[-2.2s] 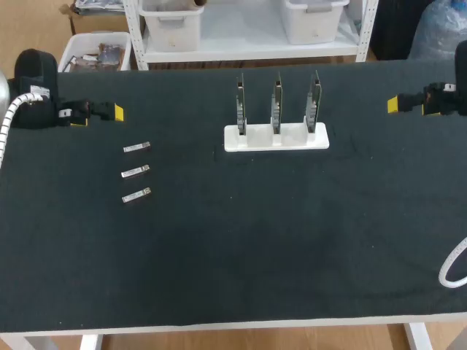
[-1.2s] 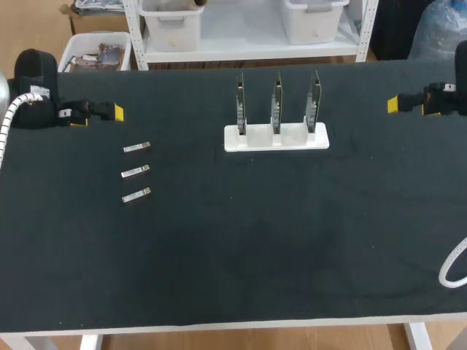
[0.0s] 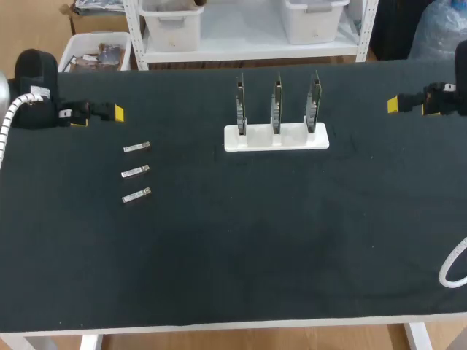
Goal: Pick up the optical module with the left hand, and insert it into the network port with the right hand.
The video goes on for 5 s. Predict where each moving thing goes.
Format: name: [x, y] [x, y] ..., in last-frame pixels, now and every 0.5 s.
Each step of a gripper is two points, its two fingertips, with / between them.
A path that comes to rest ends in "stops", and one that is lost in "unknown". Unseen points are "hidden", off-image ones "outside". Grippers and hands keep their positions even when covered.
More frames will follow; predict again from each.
robot's left gripper: [86, 121]/[120, 117] [82, 112]/[113, 122] [86, 101]/[104, 125] [102, 101]/[112, 128] [111, 112]/[119, 138] [120, 121]/[126, 148] [122, 127]/[129, 154] [123, 129]/[130, 157] [128, 130]/[135, 157] [125, 133]/[132, 160] [123, 138]/[132, 164]

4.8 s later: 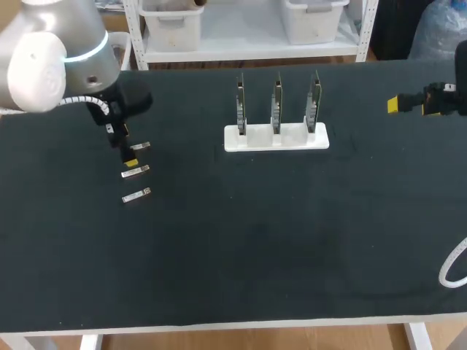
small silver optical module: [137, 147] [137, 147] [137, 147] [137, 147] [138, 145] [140, 133] [141, 104] [138, 75] [142, 55] [156, 41] [163, 40]
robot's left gripper: [124, 136]/[132, 163] [122, 138]/[131, 165] [122, 140]/[132, 166] [124, 142]/[132, 162] [127, 150]/[128, 153] [129, 140]/[131, 143] [132, 112]/[135, 114] [130, 85]/[133, 87] [136, 66]/[138, 68] [155, 52]/[156, 54] [162, 52]/[163, 54]

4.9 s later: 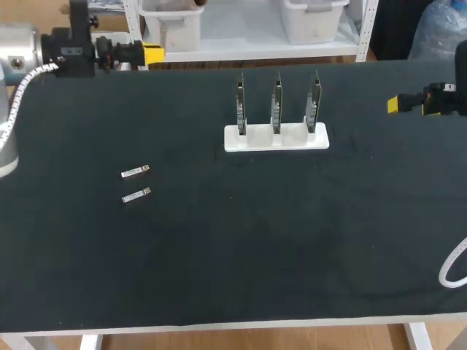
small silver optical module: [162, 39] [165, 40] [167, 41] [189, 31] [206, 24] [216, 28] [224, 30] [229, 29] [232, 27] [238, 34] [236, 29]
robot's left gripper: [162, 52]/[163, 54] [161, 52]/[162, 55] [163, 53]/[164, 55] [191, 40]/[191, 43] [205, 34]/[205, 37] [216, 40]/[216, 43] [224, 37]/[224, 40] [230, 38]/[230, 41] [234, 37]/[234, 40] [240, 43]/[239, 46] [236, 39]/[236, 43]

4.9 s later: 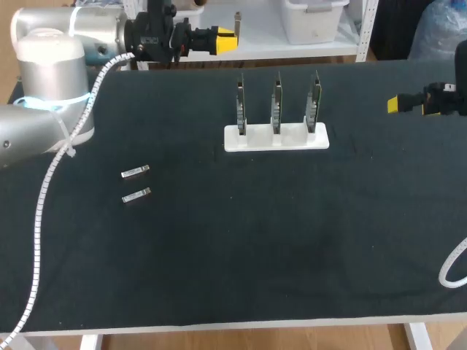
small silver optical module: [236, 29] [236, 30] [236, 31] [236, 31] [238, 33] [240, 36] [241, 41] [240, 49] [240, 54] [238, 51] [238, 50]
robot's left gripper: [237, 39]/[236, 42] [236, 40]/[235, 43] [236, 40]/[236, 43] [236, 40]/[236, 43] [236, 40]/[236, 43] [239, 44]/[238, 47] [242, 52]/[242, 56] [239, 60]/[239, 63] [239, 63]/[239, 66] [237, 60]/[237, 64] [238, 58]/[238, 62]

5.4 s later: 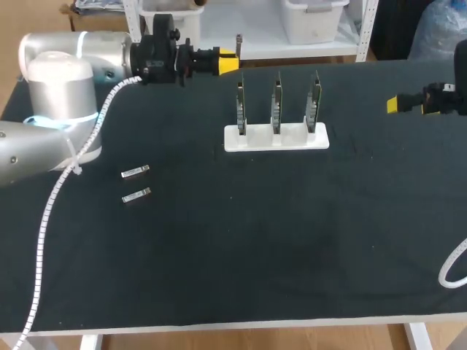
robot's right gripper: [391, 108]/[423, 110] [378, 82]/[409, 70] [348, 61]/[373, 47] [341, 48]/[359, 39] [345, 47]/[355, 41] [320, 44]/[324, 29] [301, 39]/[297, 21] [280, 39]/[271, 22] [262, 41]/[255, 25] [251, 45]/[246, 30] [242, 46]/[238, 31]

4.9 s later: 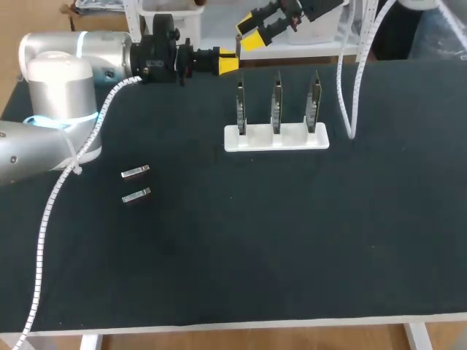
robot's left gripper: [237, 58]/[237, 62] [237, 58]/[237, 62] [237, 58]/[237, 62] [237, 58]/[237, 62] [238, 59]/[238, 62] [238, 59]/[238, 63] [237, 50]/[237, 71] [229, 48]/[230, 72] [207, 58]/[207, 81] [205, 63]/[205, 86] [203, 62]/[204, 86]
robot's right gripper: [243, 46]/[239, 31] [241, 47]/[237, 32] [239, 47]/[236, 32] [238, 44]/[237, 36] [239, 41]/[239, 38] [240, 42]/[240, 39] stops

